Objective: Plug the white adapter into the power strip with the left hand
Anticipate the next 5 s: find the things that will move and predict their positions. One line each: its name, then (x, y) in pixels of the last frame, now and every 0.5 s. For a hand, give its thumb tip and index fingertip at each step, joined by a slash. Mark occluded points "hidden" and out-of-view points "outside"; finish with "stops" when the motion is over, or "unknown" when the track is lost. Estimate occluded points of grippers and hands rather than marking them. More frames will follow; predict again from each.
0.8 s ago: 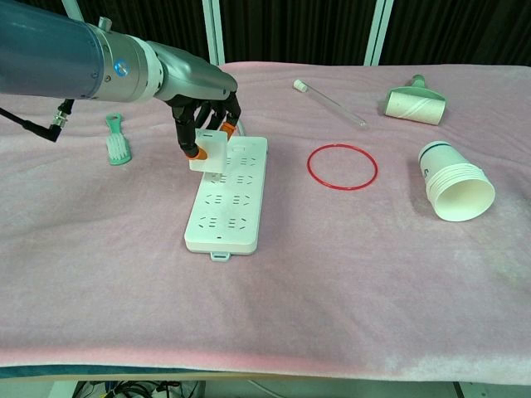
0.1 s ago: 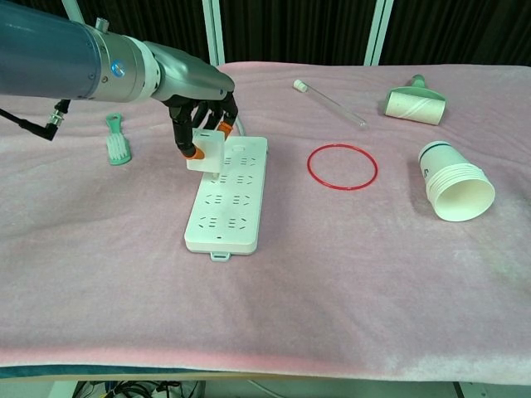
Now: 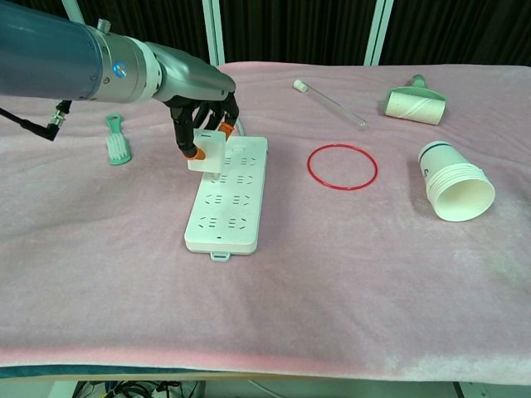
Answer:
white adapter: (207, 151) (212, 155) (212, 158) (215, 163) (215, 165) (213, 166) stops
five-fingered robot hand: (202, 156)/(222, 137) (207, 160)/(228, 141) (207, 163)/(230, 145) (213, 172)/(236, 154) (216, 177)/(236, 161) (217, 181)/(235, 167) (222, 187)/(236, 173) (226, 190)/(238, 177) (215, 184)/(245, 155) (170, 147)/(222, 95) (119, 103)/(177, 37)

